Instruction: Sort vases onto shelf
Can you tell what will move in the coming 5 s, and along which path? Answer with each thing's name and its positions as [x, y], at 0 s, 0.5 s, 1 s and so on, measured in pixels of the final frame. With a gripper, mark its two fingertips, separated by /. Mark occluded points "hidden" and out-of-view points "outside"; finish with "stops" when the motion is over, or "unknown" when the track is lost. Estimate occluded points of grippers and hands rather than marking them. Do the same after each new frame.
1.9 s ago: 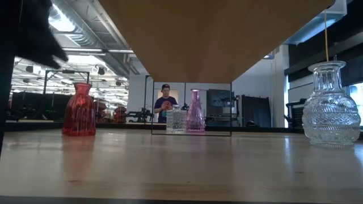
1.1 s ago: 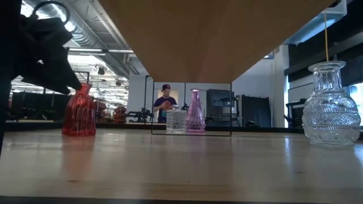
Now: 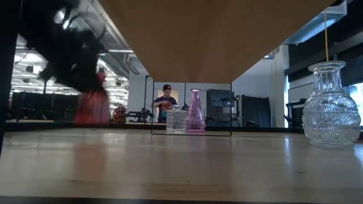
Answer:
robot's left gripper: [95, 96]/[104, 94] [122, 9]/outside [161, 9]/outside [164, 31]/[166, 21] [163, 37]/[167, 27] [164, 37]/[170, 25] [160, 23]/[166, 5] [144, 8]/outside [112, 38]/[117, 28] [130, 53]/[135, 44] [149, 82]/[150, 74]

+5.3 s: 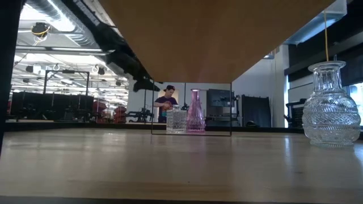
pink glass vase: [195, 113] [195, 113] [195, 113] [195, 113] [195, 113] [195, 113] [195, 112] [195, 110] [196, 107] [197, 100] [201, 73]
robot's left gripper: [160, 89]/[163, 82] [164, 80]/[166, 73] [155, 78]/[156, 67] [165, 71]/[168, 59] [168, 72]/[173, 60] [168, 68]/[172, 57] [166, 66]/[170, 54] stops
robot's right gripper: outside outside [243, 32]/[255, 40] [227, 61]/[234, 72] [209, 65]/[217, 75] [195, 71]/[205, 79] [193, 80]/[197, 84] [193, 85]/[195, 87] [199, 82]/[199, 82] [197, 74]/[197, 74] [204, 51]/[204, 51]

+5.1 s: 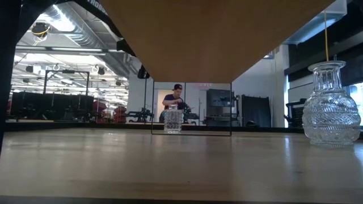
robot's left gripper: [166, 68]/[169, 56] [165, 68]/[169, 56] [165, 69]/[169, 57] [165, 69]/[168, 57] [149, 62]/[155, 51] [137, 21]/[143, 8] outside outside outside outside outside
robot's right gripper: [205, 41]/[205, 41] [214, 6]/[214, 6] outside outside outside outside outside outside outside outside outside

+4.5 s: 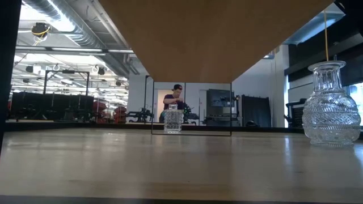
robot's left gripper: outside outside outside [131, 8]/[130, 4] [152, 8]/[152, 8] [163, 22]/[163, 22] [168, 7]/[168, 7] outside outside outside outside

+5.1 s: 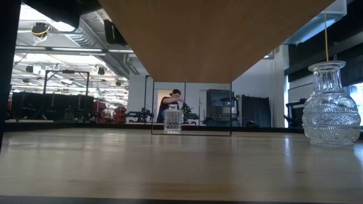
robot's left gripper: outside outside outside outside outside outside outside [147, 36]/[147, 36] [152, 47]/[152, 47] [142, 79]/[142, 79] [154, 84]/[153, 82]

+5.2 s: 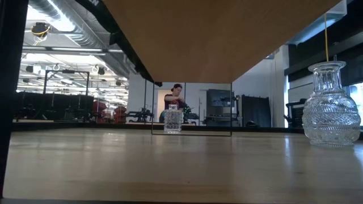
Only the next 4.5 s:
robot's left gripper: [161, 85]/[160, 82] [168, 86]/[171, 80] [175, 89]/[176, 87] [173, 101]/[173, 101] [180, 95]/[180, 95] [182, 101]/[182, 101] [182, 100]/[182, 100] [178, 97]/[178, 97] [176, 101]/[176, 101] [176, 107]/[176, 107]

